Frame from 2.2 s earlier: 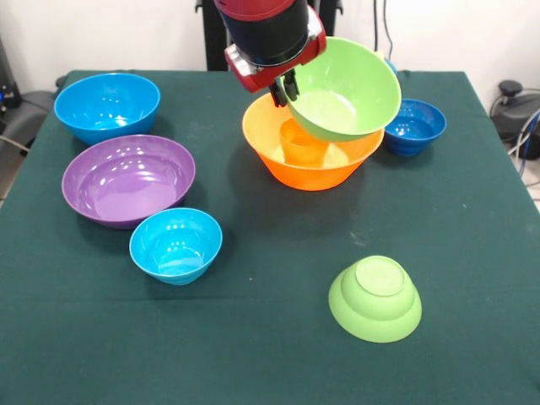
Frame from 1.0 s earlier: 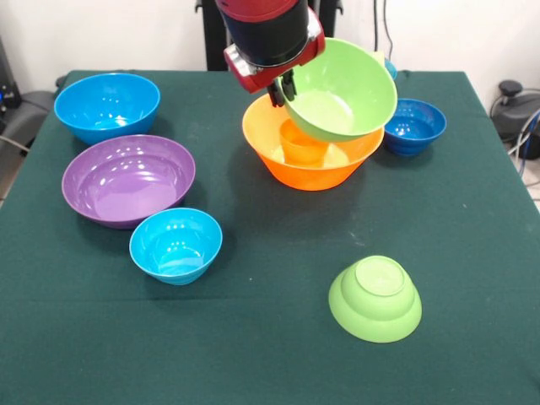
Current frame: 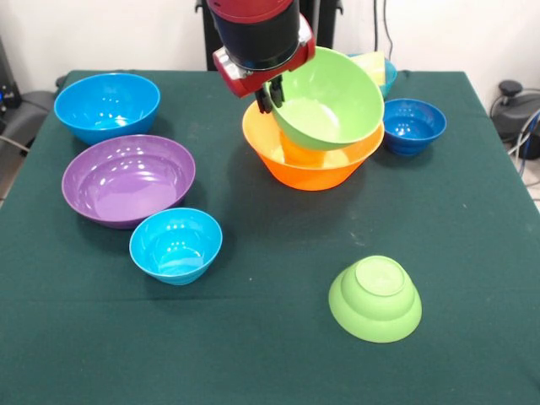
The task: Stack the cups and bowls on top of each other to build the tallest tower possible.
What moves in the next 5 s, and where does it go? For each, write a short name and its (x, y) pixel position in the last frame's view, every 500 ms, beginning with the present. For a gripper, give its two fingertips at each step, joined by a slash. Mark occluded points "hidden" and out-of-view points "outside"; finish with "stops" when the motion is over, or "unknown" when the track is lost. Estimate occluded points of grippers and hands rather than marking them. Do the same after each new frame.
large green bowl: (326, 99) (325, 100) (324, 100) (321, 104) (311, 116) stops
gripper: (276, 107)/(276, 107) (275, 108)/(275, 108) (274, 109)/(274, 109) (271, 111)/(271, 111) (286, 102)/(257, 117) (291, 101)/(262, 117) (285, 91)/(255, 106) (273, 66)/(239, 80) (275, 85)/(238, 98) (297, 144)/(259, 159) (307, 195)/(270, 211)

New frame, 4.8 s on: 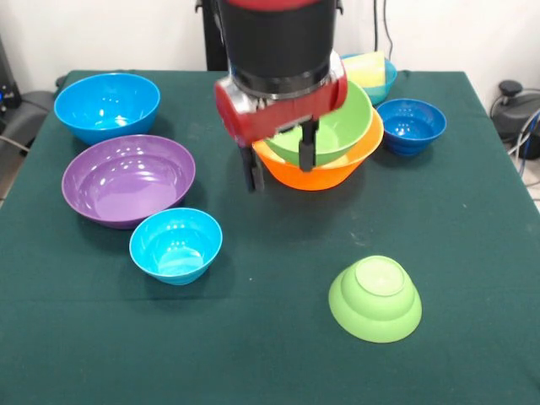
gripper: (307, 185)/(270, 200) (306, 220)/(270, 235) (306, 238)/(270, 253) (322, 249)/(284, 264) (314, 263)/(274, 278) (278, 270)/(238, 283) (234, 239)/(188, 249) (202, 223)/(153, 230) (202, 221)/(157, 227) (187, 207)/(144, 212) (159, 198)/(116, 201)

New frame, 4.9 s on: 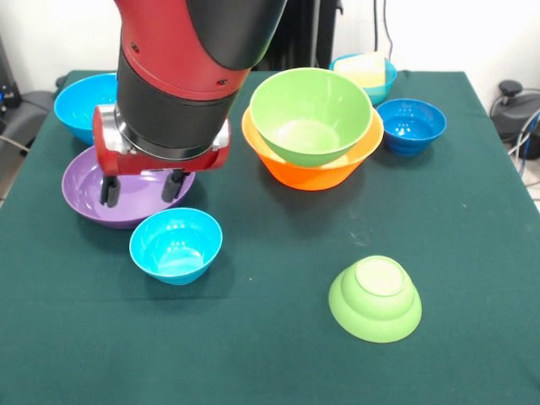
gripper: (167, 201)/(124, 205) (153, 199)/(110, 201) (159, 202)/(116, 205) (163, 209)/(121, 212) (160, 208)/(118, 211) (154, 200)/(110, 202) (162, 201)/(119, 204) (193, 205)/(150, 210) (249, 198)/(203, 206) (299, 160)/(253, 173) (332, 111)/(287, 126)

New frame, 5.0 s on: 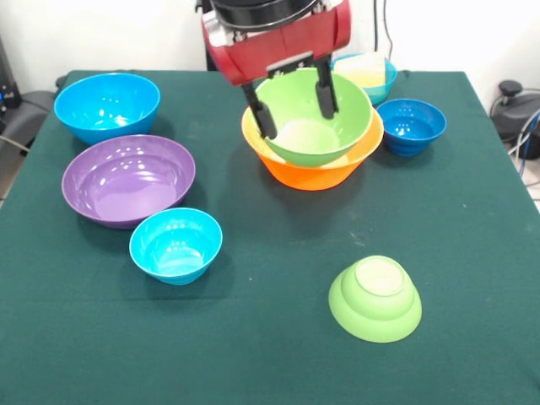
gripper: (326, 119)/(281, 134) (350, 81)/(307, 97) (340, 35)/(299, 50) outside outside outside outside outside (237, 1)/(206, 1) (231, 25)/(202, 24) (230, 39)/(202, 38)

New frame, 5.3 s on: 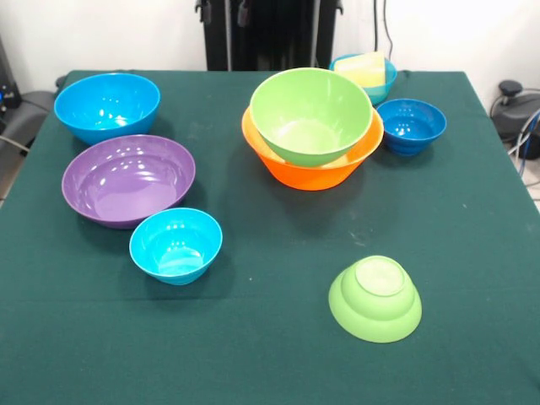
gripper: (242, 25)/(215, 24) (272, 10)/(245, 8) (303, 6)/(275, 3) (328, 17)/(301, 17) (360, 30)/(333, 30) (391, 28)/(364, 27) (387, 44)/(360, 44) (366, 68)/(340, 67) (374, 65)/(349, 64) (376, 61)/(351, 59) (363, 64)/(338, 63)

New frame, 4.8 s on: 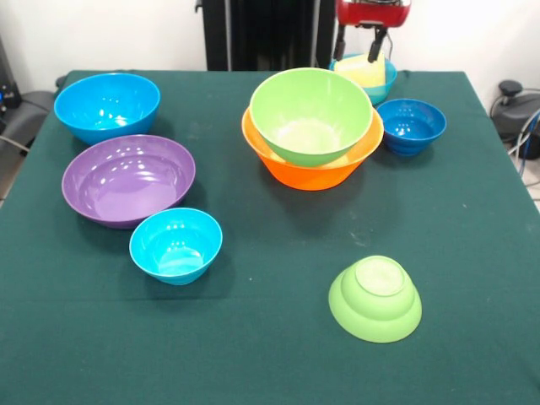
small teal bowl: (363, 79) (363, 79) (363, 79) (363, 79) (363, 79) (363, 79) (363, 79) (363, 79) (367, 78) (374, 76) (380, 73)
yellow cup: (360, 70) (360, 70) (360, 70) (360, 70) (360, 70) (360, 70) (360, 70) (362, 69) (366, 68) (373, 66) (380, 63)
gripper: (372, 62)/(346, 60) (358, 66)/(333, 64) (357, 63)/(332, 60) (358, 59)/(334, 56) (364, 55)/(341, 51) (364, 57)/(340, 53) (353, 75)/(330, 70) (344, 80)/(321, 76) (347, 79)/(324, 75) (354, 79)/(331, 76) (356, 77)/(334, 75)

